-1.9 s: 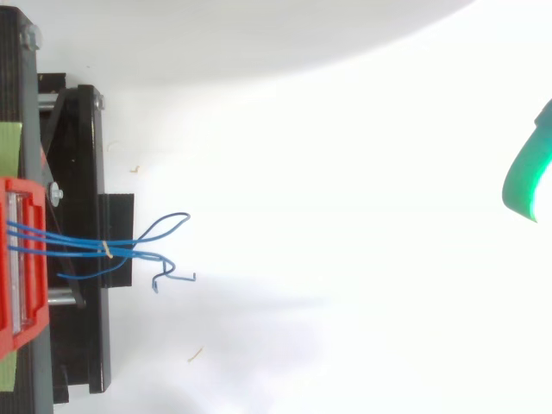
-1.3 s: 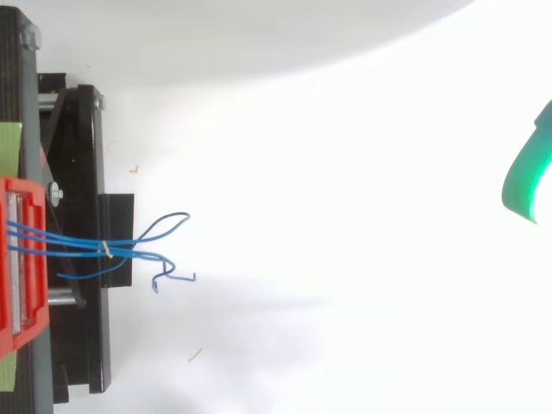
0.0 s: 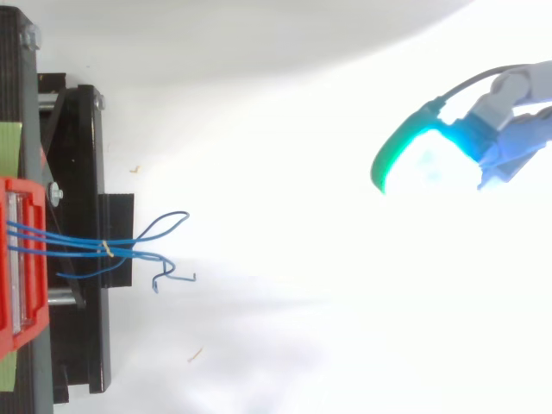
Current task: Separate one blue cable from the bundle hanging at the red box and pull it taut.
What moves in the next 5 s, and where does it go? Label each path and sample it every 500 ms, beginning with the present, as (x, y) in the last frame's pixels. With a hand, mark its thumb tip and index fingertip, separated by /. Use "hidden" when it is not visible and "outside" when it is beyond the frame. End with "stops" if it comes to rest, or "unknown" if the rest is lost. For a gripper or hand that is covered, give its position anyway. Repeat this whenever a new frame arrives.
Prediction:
blue cable: (123, 242) (123, 242) (123, 242) (123, 242) (123, 242) (122, 250) (123, 259) (127, 267) (121, 273) (112, 277) (119, 266)
blue cable: (108, 248) (108, 248) (108, 248) (108, 248) (108, 248) (107, 253) (106, 260) (105, 267) (101, 274) (98, 279) (103, 272)
blue cable: (97, 254) (97, 254) (97, 254) (97, 254) (97, 254) (97, 258) (96, 265) (96, 272) (94, 280) (93, 286) (95, 280)
five-fingered robot hand: (548, 315)/(396, 202) (406, 319)/(284, 224) (333, 307)/(234, 213) (285, 293)/(197, 211) (254, 283)/(177, 204) (226, 300)/(157, 230) (202, 315)/(137, 258) (183, 317)/(120, 272) (168, 325)/(111, 286) (156, 337)/(107, 306) (147, 324)/(96, 298)

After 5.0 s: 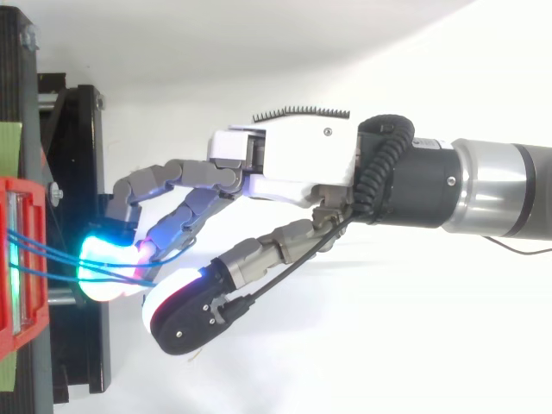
blue cable: (119, 266) (123, 265) (127, 269) (130, 274) (137, 270) (140, 252) (143, 239) (144, 236) (145, 230) stops
blue cable: (103, 272) (105, 271) (108, 274) (111, 277) (116, 274) (123, 258) (127, 246) (127, 242) (127, 236) stops
blue cable: (95, 280) (95, 279) (95, 287) (95, 294) (96, 295) (96, 281) (96, 276) (95, 285) (95, 290) stops
five-fingered robot hand: (147, 324)/(96, 298) (134, 321)/(94, 303) (134, 322)/(104, 310) (134, 323)/(114, 317) (138, 319)/(122, 314) (137, 294)/(128, 296) (140, 282)/(135, 285) (147, 287)/(141, 282) (141, 268)/(141, 272) (137, 262)/(139, 269) (156, 284)/(143, 266)

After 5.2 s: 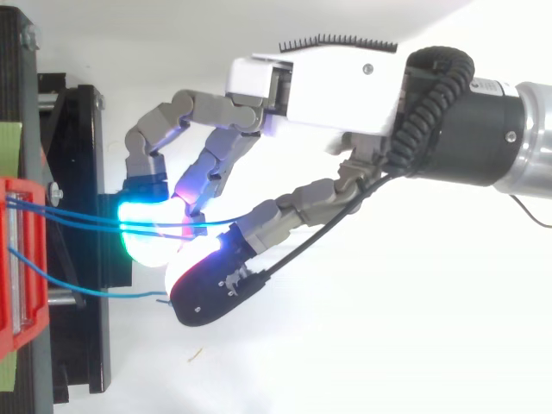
blue cable: (149, 225) (148, 224) (149, 227) (150, 224) (151, 223) (152, 223) (153, 222) (153, 223) (157, 229) (157, 234) (158, 236)
blue cable: (129, 231) (129, 231) (129, 234) (129, 233) (129, 234) (127, 241) (126, 249) (126, 249) (126, 250) (124, 253) (119, 253)
five-fingered robot hand: (168, 295)/(147, 263) (140, 269)/(142, 262) (143, 275)/(144, 263) (147, 279)/(146, 262) (140, 271)/(147, 262) (140, 270)/(149, 262) (141, 270)/(151, 262) (129, 247)/(149, 260) (134, 258)/(152, 263) (137, 265)/(152, 265) (155, 270)/(160, 264)

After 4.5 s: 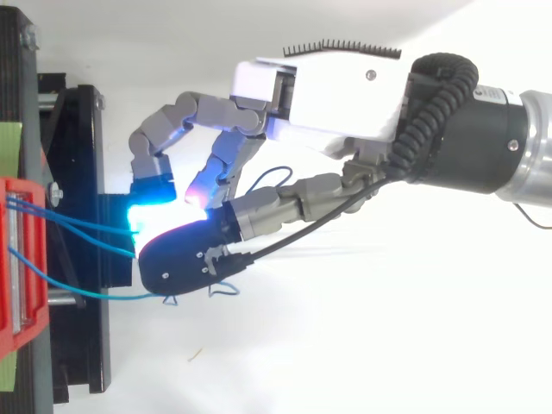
blue cable: (157, 234) (158, 236) (160, 238) (162, 240) (165, 242) stops
blue cable: (124, 253) (119, 253) (114, 253) (114, 253) (114, 253) (114, 254) (107, 249) stops
five-fingered robot hand: (137, 265)/(152, 265) (155, 270)/(160, 264) (173, 276)/(168, 263) (174, 277)/(168, 265) (175, 279)/(168, 267) (176, 280)/(167, 269) (177, 281)/(169, 269) (180, 280)/(173, 268) (183, 276)/(176, 265) stops

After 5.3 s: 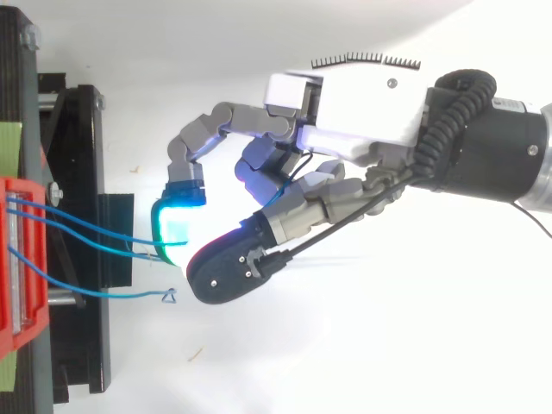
blue cable: (166, 244) (167, 211) (167, 212) (167, 228) (167, 238) (167, 236) (167, 240) (167, 243) (167, 245) (167, 238) (167, 235)
five-fingered robot hand: (185, 274)/(179, 264) (185, 253)/(178, 232) (162, 195)/(175, 234) (169, 226)/(174, 236) (174, 242)/(173, 238) (175, 243)/(174, 238) (176, 249)/(176, 240) (178, 254)/(178, 241) (178, 258)/(180, 242) stops

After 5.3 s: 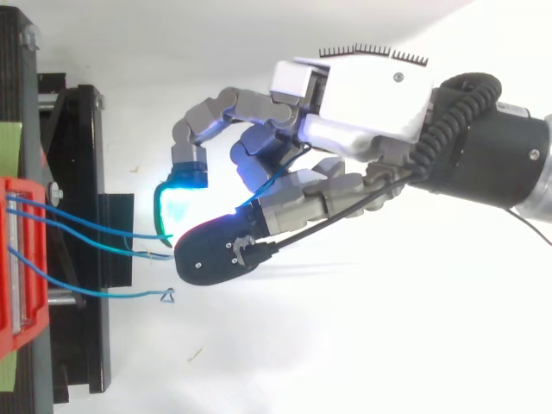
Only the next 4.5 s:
robot's hand: (287, 199) (286, 209) (283, 211) (278, 214) stops

